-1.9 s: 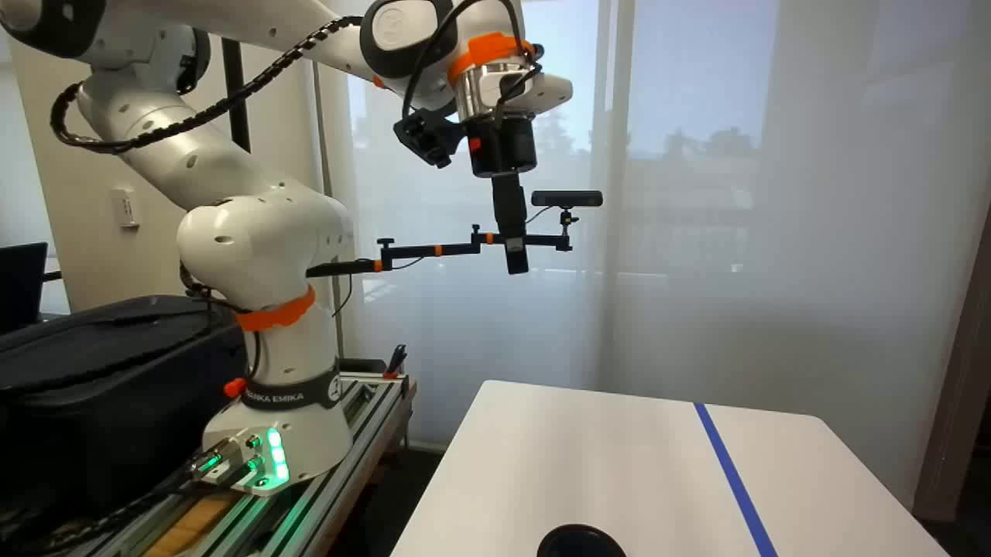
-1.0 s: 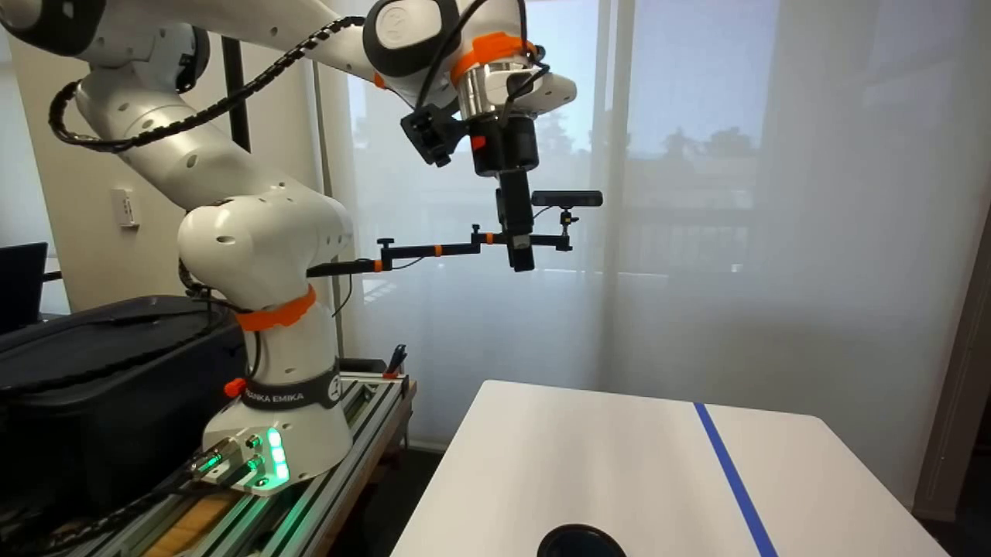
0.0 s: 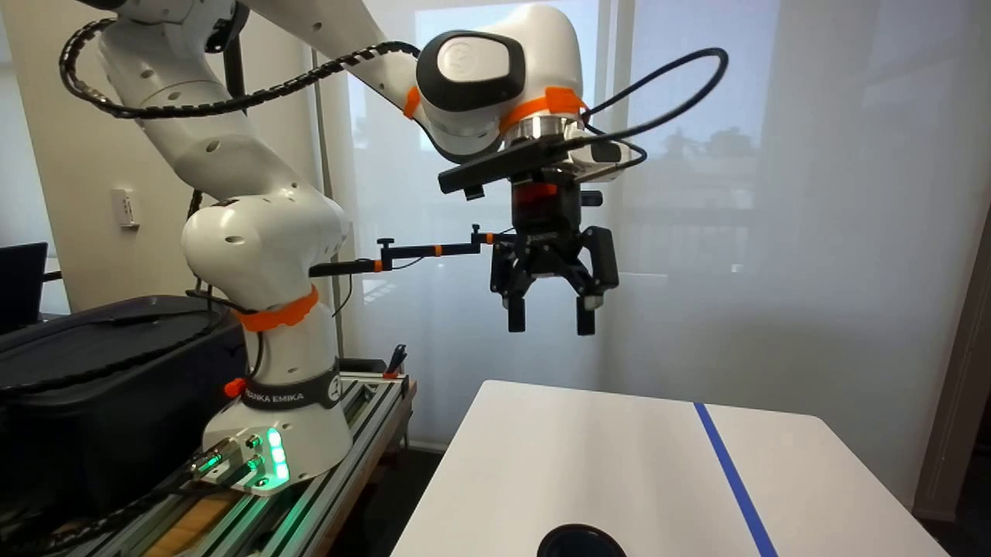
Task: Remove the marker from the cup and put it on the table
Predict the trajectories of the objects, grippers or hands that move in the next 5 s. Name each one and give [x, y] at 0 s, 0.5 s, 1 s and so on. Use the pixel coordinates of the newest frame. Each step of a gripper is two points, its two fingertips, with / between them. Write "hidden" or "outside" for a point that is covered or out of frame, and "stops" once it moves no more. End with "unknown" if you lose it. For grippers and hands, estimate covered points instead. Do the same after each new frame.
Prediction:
gripper: [586, 336]/[520, 334] [620, 409]/[538, 400] [624, 461]/[543, 441] [621, 473]/[541, 450] [603, 495]/[529, 468] [618, 521]/[547, 493] [624, 548]/[573, 525] outside/[582, 546] outside outside outside

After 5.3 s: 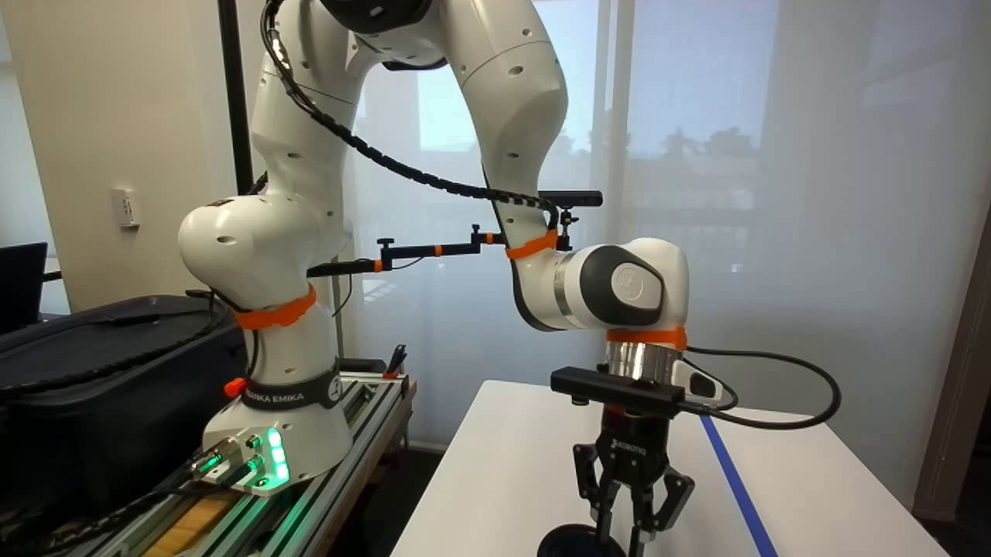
orange-capped marker: hidden hidden hidden hidden hidden [584, 552] [607, 507] [619, 465] [633, 465] [646, 492] [651, 513]
dark blue mug: [581, 546] [581, 546] [581, 546] [585, 546] [589, 546] [594, 546] [610, 540] stops
gripper: outside/[602, 548] outside/[583, 548] outside/[575, 555] outside outside outside [613, 517]/[598, 511] [624, 466]/[610, 463] [638, 467]/[625, 464] [652, 504]/[640, 500] [675, 527]/[644, 515]

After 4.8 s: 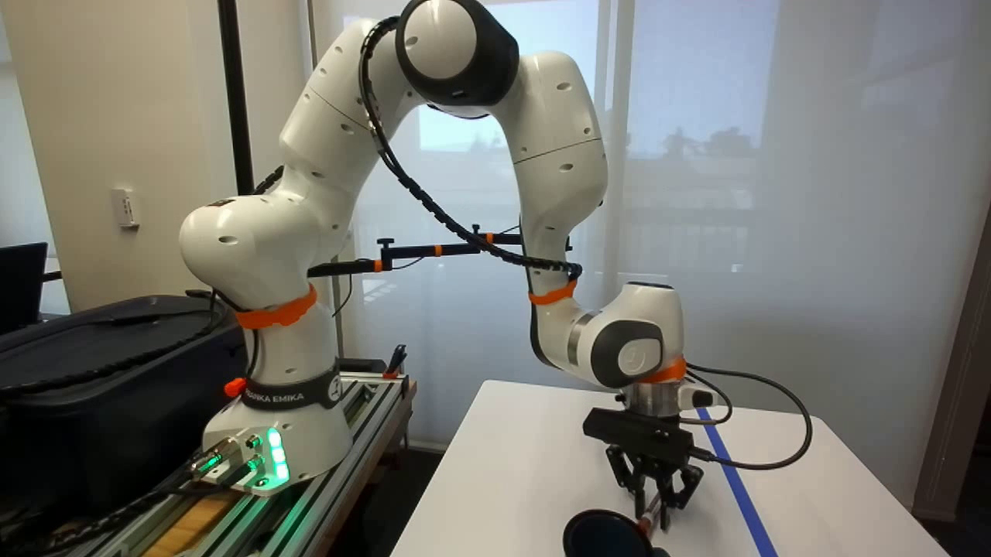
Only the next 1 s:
gripper: [664, 524]/[641, 515] [693, 518]/[642, 499] [683, 490]/[624, 469]

